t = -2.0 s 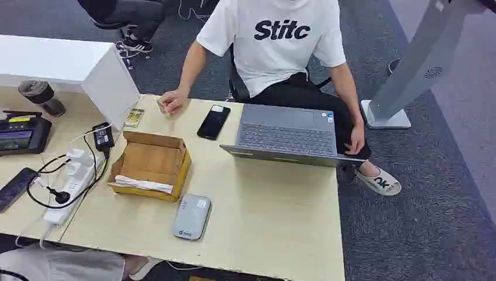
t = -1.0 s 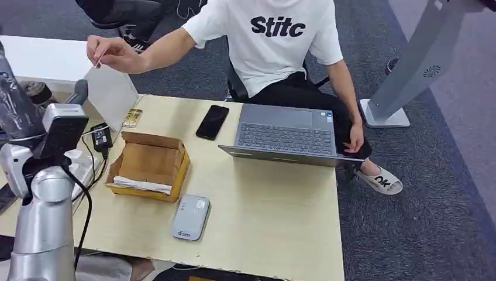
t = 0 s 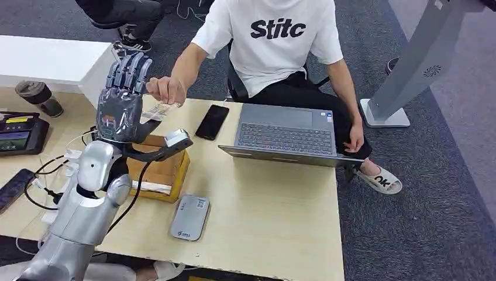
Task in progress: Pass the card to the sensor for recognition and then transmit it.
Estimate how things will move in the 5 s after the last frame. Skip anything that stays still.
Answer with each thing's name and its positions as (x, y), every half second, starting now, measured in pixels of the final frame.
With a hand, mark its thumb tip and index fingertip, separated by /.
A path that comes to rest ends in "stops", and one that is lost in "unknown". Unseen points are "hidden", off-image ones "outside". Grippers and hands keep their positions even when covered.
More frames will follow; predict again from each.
small printed card: (160, 111) (162, 108) (168, 117) (175, 127) (170, 158) (169, 161) (181, 192) (180, 196) (180, 196) (179, 204) (177, 214)
robot hand: (157, 120)/(147, 59) (156, 116)/(156, 97) (163, 123)/(165, 113) (171, 133)/(174, 123) (164, 165)/(168, 156) (163, 168)/(167, 158) (174, 199)/(178, 189) (174, 202)/(179, 193) (174, 202)/(179, 193) (175, 209)/(179, 200) (177, 218)/(180, 209)
human hand on the left: (170, 103)/(163, 101) (167, 105)/(160, 103) (162, 112)/(154, 110) (157, 121)/(149, 120) (147, 123)/(142, 125) (150, 125)/(144, 127) stops

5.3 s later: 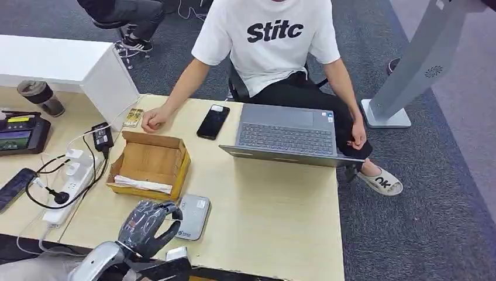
small printed card: (177, 220) (180, 226) (171, 180) (175, 172) (188, 172) (198, 178) (194, 182) (188, 187) (191, 190) (197, 196) (200, 200)
robot hand: (177, 224)/(180, 215) (178, 229)/(181, 222) (168, 183)/(170, 175) (175, 175)/(177, 167) (191, 176)/(194, 168) (198, 181)/(201, 174) (192, 186)/(195, 177) (185, 189)/(187, 181) (188, 193)/(190, 185) (196, 198)/(199, 191) (200, 202)/(203, 195)
human hand on the left: (151, 124)/(146, 127) (151, 124)/(146, 127) (152, 124)/(146, 127) (160, 129)/(154, 136) (181, 141)/(183, 151) (197, 166)/(202, 183) (200, 177)/(205, 192) (197, 140)/(195, 146) (186, 115)/(179, 117) (178, 111)/(172, 113) (178, 111)/(171, 112)
background person's hand: outside outside outside (143, 12)/(139, 19) (141, 26)/(138, 32) (137, 33)/(134, 38) (136, 32)/(133, 37) stops

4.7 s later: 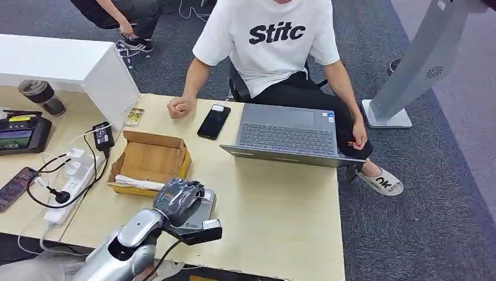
small printed card: (199, 199) (200, 201) (193, 185) (170, 140) (131, 107) (120, 91) (132, 119) stops
robot hand: (199, 201)/(202, 194) (201, 203)/(204, 196) (191, 187)/(195, 180) (169, 143)/(171, 134) (129, 114)/(129, 100) (100, 102)/(89, 68) (62, 99)/(18, 38) outside outside outside (127, 167)/(98, 113)
human hand on the left: (177, 110)/(171, 111) (178, 111)/(172, 113) (181, 109)/(174, 111) (165, 125)/(153, 126) (135, 102)/(129, 105) (119, 88)/(112, 86) (148, 111)/(144, 109) (232, 81)/(231, 85) (315, 51)/(317, 61) (313, 52)/(314, 62) (311, 53)/(311, 62)
human hand on the right: (350, 143)/(354, 148) (350, 143)/(354, 148) (350, 143)/(354, 148) (350, 143)/(354, 148) (349, 143)/(354, 148) (348, 142)/(353, 147) (353, 140)/(356, 146) (372, 127)/(371, 138) (392, 115)/(385, 130) (388, 117)/(381, 133) (384, 120)/(377, 136)

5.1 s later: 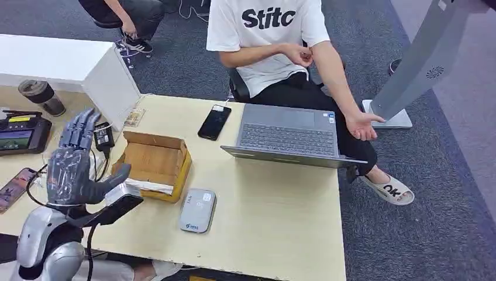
robot hand: (127, 167)/(98, 113) (130, 162)/(123, 112) (133, 157)/(148, 111) (128, 164)/(147, 120) (121, 173)/(139, 133) (148, 194)/(161, 153) (163, 203)/(176, 167) (157, 198)/(169, 166) stops
human hand on the left: (311, 53)/(310, 62) (311, 56)/(312, 65) (312, 58)/(314, 68) (312, 58)/(313, 69) (311, 58)/(312, 68) (311, 57)/(312, 67) (278, 71)/(274, 79) (153, 125)/(134, 128) (152, 130)/(135, 133) stops

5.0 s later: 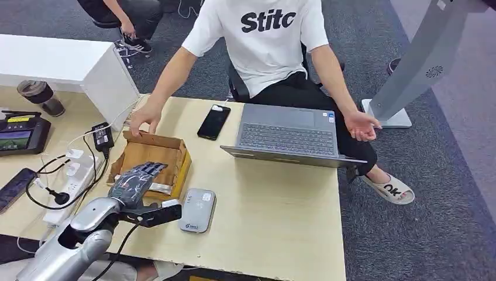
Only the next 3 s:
white paper packet: (154, 186) (154, 187) (156, 178) (157, 170) (158, 167) (155, 168) (153, 169)
robot hand: (153, 196)/(167, 165) (155, 193)/(160, 186) (142, 177)/(146, 169) (129, 160)/(133, 152) (89, 122)/(92, 112) (52, 89)/(52, 76) (44, 82)/(42, 66)
human hand on the left: (151, 133)/(136, 135) (150, 133)/(136, 135) (150, 134)/(135, 136) (149, 135)/(134, 137) (104, 112)/(98, 124) (56, 76)/(57, 91) (46, 64)/(47, 75)
human hand on the right: (381, 127)/(374, 137) (381, 127)/(374, 138) (380, 128)/(374, 138) (380, 128)/(373, 139) (378, 128)/(372, 138) (372, 128)/(368, 138) (360, 133)/(359, 139)

